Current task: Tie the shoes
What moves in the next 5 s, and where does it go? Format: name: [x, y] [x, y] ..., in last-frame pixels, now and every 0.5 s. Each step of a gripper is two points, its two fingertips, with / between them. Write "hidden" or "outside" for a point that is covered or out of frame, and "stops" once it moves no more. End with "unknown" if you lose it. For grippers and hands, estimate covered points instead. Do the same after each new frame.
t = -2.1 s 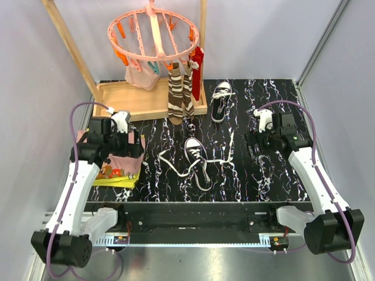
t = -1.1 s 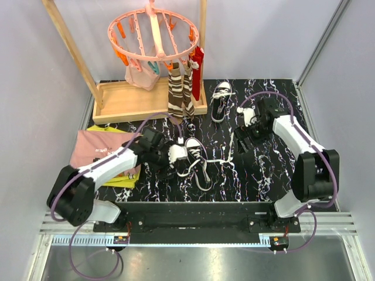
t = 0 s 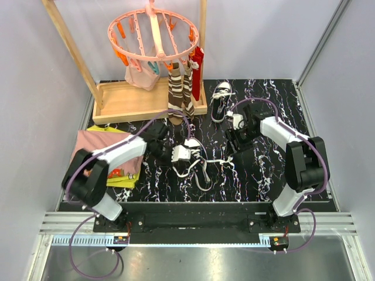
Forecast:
left gripper: [166, 164]/[167, 162] [167, 165]/[167, 162] [166, 169]/[166, 166] [166, 179]/[167, 176] [165, 180]/[166, 177] [167, 164]/[168, 162] [168, 146]/[169, 144] [165, 145]/[167, 144] [164, 146]/[166, 144] [164, 146]/[165, 144] [161, 153]/[164, 150]
right gripper: [227, 143]/[231, 155] [225, 141]/[226, 143] [218, 127]/[219, 130] [184, 139]/[186, 141] [178, 154]/[182, 158] [193, 132]/[203, 144] [190, 153]/[199, 162] [173, 164]/[182, 172] [169, 164]/[177, 171] [173, 166]/[177, 170] [184, 168]/[187, 170]

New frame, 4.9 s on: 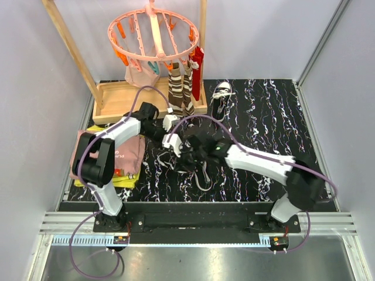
left gripper: [162, 146]/[164, 145] [158, 172]/[165, 168] [160, 172]/[169, 166] [180, 161]/[190, 155] [188, 159]/[198, 154] [190, 158]/[200, 154] [189, 157]/[200, 153] [189, 156]/[200, 153] [189, 156]/[199, 152] [188, 156]/[199, 152] [185, 157]/[196, 153]
right gripper: [178, 168]/[180, 170] [207, 170]/[208, 172] [210, 170]/[211, 172] [209, 168]/[209, 170] [207, 168]/[208, 170] [207, 168]/[207, 170] [205, 167]/[205, 170] [202, 166]/[203, 168] [199, 164]/[200, 167] stops

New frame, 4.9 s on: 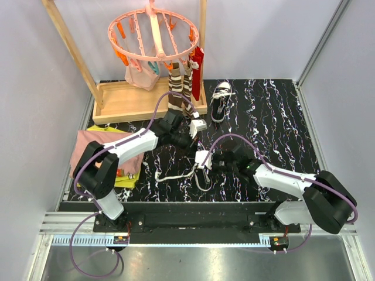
left gripper: [187, 156]/[198, 153] [169, 162]/[179, 157] [188, 166]/[190, 155] [195, 163]/[196, 155] [196, 160]/[197, 157] [195, 160]/[196, 157] [181, 147]/[182, 145] [180, 144]/[181, 141] [182, 139]/[183, 137] [176, 139]/[177, 138] [170, 140]/[171, 138]
right gripper: [196, 163]/[197, 166] [196, 163]/[197, 166] [196, 163]/[197, 166] [196, 163]/[197, 166] [198, 162]/[199, 166] [203, 162]/[204, 170] [205, 165]/[206, 177] [199, 167]/[202, 178] [202, 165]/[208, 176] [184, 168]/[193, 177] [171, 174]/[179, 180]

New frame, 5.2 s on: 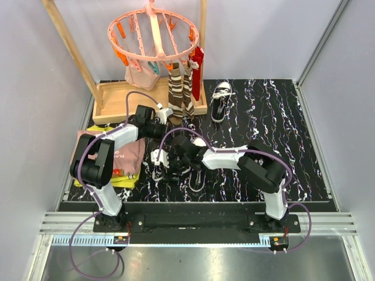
left gripper: [168, 140]/[169, 138] [169, 140]/[171, 138] [171, 140]/[173, 139] [153, 142]/[155, 140] [137, 152]/[142, 148] [147, 162]/[158, 156] [172, 162]/[182, 158] [179, 160]/[186, 159] [172, 157]/[174, 155] [153, 161]/[156, 159] [150, 165]/[154, 163]
right gripper: [166, 176]/[173, 181] [178, 159]/[182, 162] [192, 136]/[193, 139] [231, 150]/[233, 152] [237, 161]/[238, 163] [235, 167]/[236, 169] [233, 169]/[235, 171] [233, 167]/[234, 170] [233, 164]/[234, 166] [229, 163]/[230, 165] [224, 166]/[227, 170]

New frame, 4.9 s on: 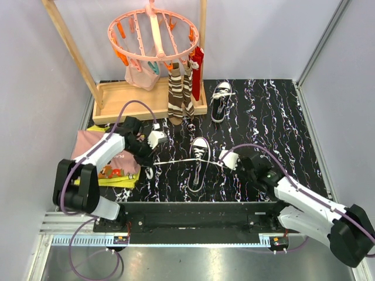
left gripper: [150, 165]/[152, 163] [148, 165]/[156, 159] [146, 165]/[155, 154] [163, 168]/[172, 160] [173, 164]/[179, 159] [169, 172]/[171, 169] [165, 177]/[167, 175] [155, 164]/[163, 161] [164, 169]/[174, 163] [175, 165]/[184, 160] [180, 164]/[186, 160]
right gripper: [225, 165]/[226, 167] [223, 167]/[230, 176] [225, 163]/[237, 173] [222, 168]/[236, 179] [222, 173]/[237, 184] [225, 174]/[240, 183] [227, 174]/[241, 183] [227, 174]/[241, 183] [225, 174]/[239, 183] [223, 174]/[237, 181] [222, 174]/[236, 180]

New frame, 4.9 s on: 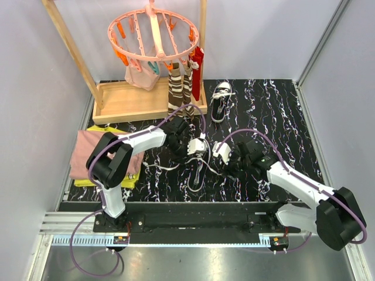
left gripper: [180, 164]/[186, 160] [183, 163]/[185, 161] [184, 159]/[186, 157] [185, 158]/[187, 156] [182, 158]/[188, 156] [176, 165]/[185, 162] [177, 168]/[187, 164] [182, 166]/[191, 163] [185, 167]/[190, 164] [185, 164]/[188, 163] [187, 158]/[190, 156]
right gripper: [222, 174]/[236, 180] [223, 175]/[237, 181] [226, 172]/[238, 177] [228, 169]/[238, 175] [227, 163]/[231, 166] [227, 162]/[230, 165] [227, 162]/[230, 164] [227, 162]/[230, 164] [228, 161]/[230, 164] [229, 159]/[231, 162] [229, 152]/[231, 155]

